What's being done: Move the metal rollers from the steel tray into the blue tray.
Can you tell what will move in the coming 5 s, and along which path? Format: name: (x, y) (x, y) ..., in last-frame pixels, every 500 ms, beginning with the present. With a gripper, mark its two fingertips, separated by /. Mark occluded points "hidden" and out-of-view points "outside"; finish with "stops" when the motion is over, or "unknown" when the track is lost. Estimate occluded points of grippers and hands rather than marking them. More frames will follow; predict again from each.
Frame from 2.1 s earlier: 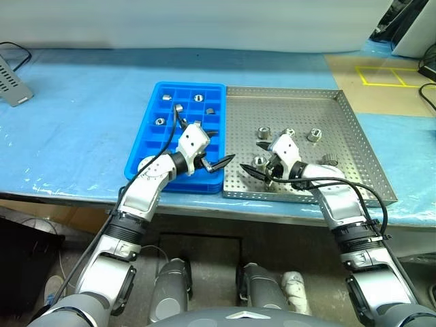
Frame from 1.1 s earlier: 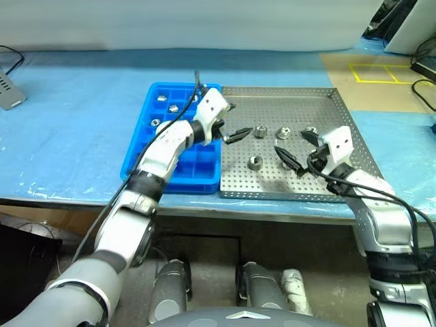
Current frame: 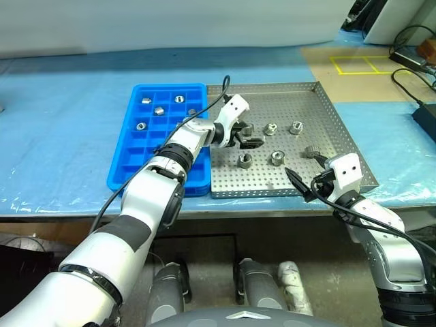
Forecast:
metal roller: (245, 161) (242, 160) (246, 158) (212, 81) (151, 136) (159, 133) (162, 144) hidden (116, 164) (89, 180) (71, 193)
metal roller: (277, 157) (272, 156) (265, 155) hidden hidden hidden hidden hidden (259, 152) (237, 148) (222, 145)
metal roller: (247, 129) (243, 128) hidden (245, 129) hidden (279, 135) (274, 134) (256, 131) (229, 127) (204, 126) (186, 127)
metal roller: (270, 129) (265, 128) (258, 126) hidden (309, 140) (303, 138) (297, 136) (278, 132) (255, 125) hidden hidden
metal roller: (296, 127) (290, 126) (281, 123) (294, 126) (335, 143) (330, 141) (328, 140) hidden (275, 122) (248, 116) (229, 113)
metal roller: (313, 151) (307, 149) (298, 146) hidden (350, 170) (345, 168) (342, 167) hidden (291, 143) (266, 136) (247, 132)
left gripper: (248, 125)/(264, 142) (246, 151)/(255, 174) (248, 152)/(255, 166) (211, 77)/(225, 82) (148, 131)/(160, 134) (153, 127)/(169, 129) (160, 125)/(184, 129) (201, 111)/(223, 121) (223, 120)/(242, 130) (236, 129)/(255, 136) (230, 133)/(238, 138)
right gripper: (285, 168)/(313, 155) (290, 172)/(320, 159) (291, 171)/(322, 159) (221, 140)/(241, 119) (196, 140)/(208, 114) (199, 143)/(211, 118) (217, 144)/(231, 121) (257, 144)/(282, 125) (286, 156)/(319, 142) (298, 165)/(334, 153) (304, 162)/(340, 152)

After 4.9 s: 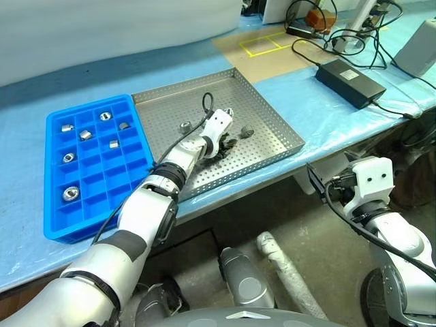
metal roller: (71, 193) (72, 192) hidden hidden (168, 144) (169, 143) hidden hidden hidden (161, 144) (163, 143)
metal roller: (222, 145) hidden hidden hidden hidden (168, 131) hidden hidden hidden (212, 97) (183, 123)
metal roller: (185, 127) (189, 127) (219, 129) (257, 132) (281, 135) (283, 134) (282, 135) (277, 135) stops
metal roller: hidden hidden hidden (296, 135) (306, 138) (308, 138) (306, 138) (301, 138) stops
metal roller: (228, 113) (230, 115) (264, 123) (306, 132) (333, 141) (335, 141) (334, 141) (329, 140) stops
metal roller: (247, 131) (249, 132) (281, 143) (321, 157) (347, 167) (349, 168) (348, 168) (343, 168) stops
left gripper: (228, 135)/(236, 141) (235, 125)/(243, 127) (208, 123)/(216, 123) (174, 121)/(182, 119) (156, 119)/(163, 122) (164, 111)/(168, 124) (176, 112)/(179, 123) (188, 109)/(185, 121) (186, 103)/(185, 114) (97, 97)/(100, 104) (132, 99)/(127, 104)
right gripper: (307, 163)/(344, 154) (292, 158)/(326, 144) (261, 153)/(287, 136) (224, 147)/(243, 125) (195, 146)/(210, 125) (178, 141)/(192, 126) (172, 133)/(181, 125) (172, 134)/(178, 128) (174, 127)/(180, 122) (208, 98)/(214, 87) (176, 122)/(181, 117)

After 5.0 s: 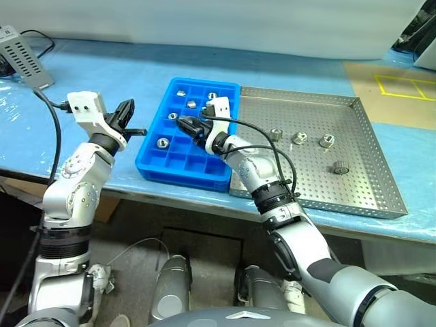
metal roller: (163, 143) (162, 143) (169, 142) (176, 140) (161, 147) (134, 158) (108, 169) (89, 180) (75, 189) (79, 187) (80, 187)
metal roller: (183, 123) (185, 126) (191, 128) (198, 130) (182, 135) (155, 143) (129, 150) (110, 158) (96, 165) (100, 163) (101, 163)
metal roller: (276, 135) (275, 135) (283, 137) (290, 139) hidden hidden hidden hidden hidden (194, 128) (196, 128)
metal roller: (300, 138) (299, 138) (307, 141) (315, 144) (299, 140) (271, 134) (243, 127) (225, 124) (212, 123) stops
metal roller: (327, 141) (326, 141) (335, 145) (343, 148) (326, 143) (296, 133) (266, 123) (247, 119) (234, 117) stops
metal roller: (341, 168) (341, 168) (348, 172) (356, 177) (340, 169) (312, 157) (284, 144) (265, 138) (252, 135) stops
left gripper: (132, 99)/(127, 104) (119, 104)/(112, 107) (127, 112)/(120, 115) (135, 120)/(128, 124) (167, 117)/(163, 121) (193, 115)/(196, 120) (219, 113)/(228, 119) (209, 114)/(227, 119) (191, 109)/(213, 113) (187, 116)/(207, 121) (195, 125)/(208, 133)
right gripper: (176, 122)/(181, 117) (178, 126)/(187, 121) (182, 126)/(191, 118) (185, 126)/(196, 115) (207, 123)/(227, 114) (243, 140)/(269, 132) (280, 156)/(312, 150) (293, 164)/(327, 158) (298, 168)/(332, 163) (293, 166)/(325, 161) (292, 166)/(324, 160)

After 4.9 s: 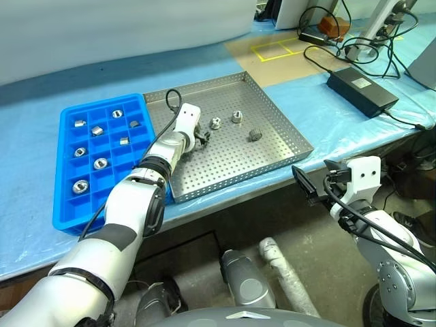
metal roller: (80, 187) (80, 187) (126, 165) (172, 142) (171, 142) (168, 142) hidden hidden hidden (160, 144) (180, 139)
metal roller: (101, 163) (101, 163) (147, 147) (193, 131) (192, 131) (188, 131) hidden hidden hidden (181, 132) (201, 129)
metal roller: (196, 128) (199, 127) (187, 110) (174, 94) (175, 139) (179, 159) (167, 163) hidden (164, 163) (172, 162) (191, 157)
metal roller: (215, 123) (215, 123) (263, 131) (310, 140) (310, 140) (305, 139) hidden hidden hidden (224, 109) (200, 141)
metal roller: (237, 117) (237, 117) (287, 130) (337, 143) (336, 144) (332, 143) (318, 136) hidden (311, 134) (324, 140) (347, 150)
metal roller: (255, 135) (255, 135) (303, 152) (352, 170) (351, 171) (346, 169) hidden hidden hidden (338, 165) (360, 178)
left gripper: (195, 125)/(208, 134) (193, 124)/(204, 129) (180, 111)/(193, 116) (167, 99)/(183, 103) (167, 143)/(183, 148) (161, 150)/(183, 158) (194, 123)/(212, 137) (208, 113)/(225, 130) (196, 113)/(214, 129) (152, 118)/(175, 133) (137, 127)/(163, 139)
right gripper: (292, 166)/(324, 160) (293, 166)/(324, 161) (243, 148)/(267, 138) (193, 130)/(209, 114) (187, 125)/(201, 108) (192, 122)/(208, 105) (238, 118)/(262, 108) (267, 124)/(288, 117) (265, 129)/(280, 124) (216, 109)/(228, 102) (191, 147)/(198, 132)

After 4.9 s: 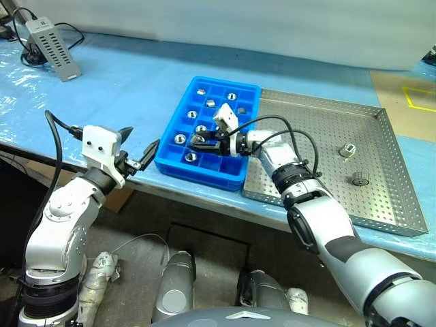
metal roller: (180, 139) (179, 139) hidden (145, 149) (148, 148) (161, 144) (174, 140) (174, 140) hidden (135, 154) (137, 153)
metal roller: (201, 129) (200, 129) hidden hidden hidden hidden (195, 130) (194, 130) (191, 131) (165, 137) (157, 139)
metal roller: (191, 157) (190, 157) hidden hidden hidden hidden (185, 159) (185, 159) (182, 160) hidden hidden
metal roller: (198, 140) (211, 144) hidden hidden (189, 148) (200, 147) (211, 146) (211, 146) (208, 146) hidden hidden
metal roller: (347, 150) (346, 149) (325, 140) (309, 133) (303, 128) (256, 125) (217, 127) (230, 128) (226, 136) hidden hidden
metal roller: (360, 178) (359, 178) (338, 167) (322, 158) hidden hidden (354, 174) (354, 174) hidden (310, 152) (309, 146)
left gripper: (133, 127)/(159, 140) (151, 123)/(175, 138) (192, 115)/(211, 131) (212, 116)/(229, 132) (204, 121)/(221, 136) (172, 119)/(192, 133) (147, 117)/(171, 132) (155, 118)/(179, 132) (196, 117)/(217, 131) (226, 121)/(243, 139) (229, 122)/(245, 139)
right gripper: (189, 146)/(195, 133) (201, 149)/(209, 131) (261, 124)/(277, 111) (296, 116)/(319, 111) (293, 124)/(310, 119) (246, 129)/(256, 121) (208, 134)/(215, 122) (223, 134)/(232, 123) (261, 136)/(277, 124) (297, 136)/(320, 128) (305, 140)/(324, 133)

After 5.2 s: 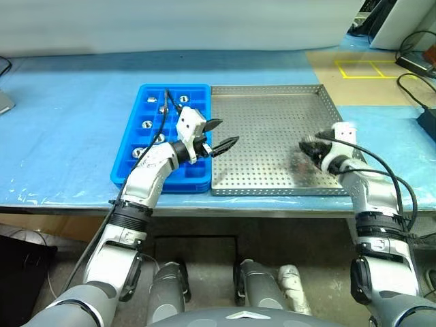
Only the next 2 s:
metal roller: (138, 153) hidden (170, 142) hidden hidden
metal roller: (159, 138) (175, 134) (191, 131) (184, 132) hidden
metal roller: hidden (168, 164) (182, 160) (176, 161) (164, 164)
metal roller: hidden (193, 149) (208, 146) (202, 147) (190, 149)
metal roller: hidden (213, 136) (228, 136) (221, 136) (209, 136)
metal roller: (308, 142) (236, 118) (219, 166) (213, 166) (202, 167)
left gripper: (223, 121)/(239, 137) (170, 116)/(189, 130) (151, 113)/(174, 125) (176, 108)/(197, 122) (196, 117)/(215, 133)
right gripper: (300, 144)/(316, 135) (228, 124)/(240, 114) (212, 176)/(214, 159) (224, 131)/(240, 115) (238, 133)/(258, 123)

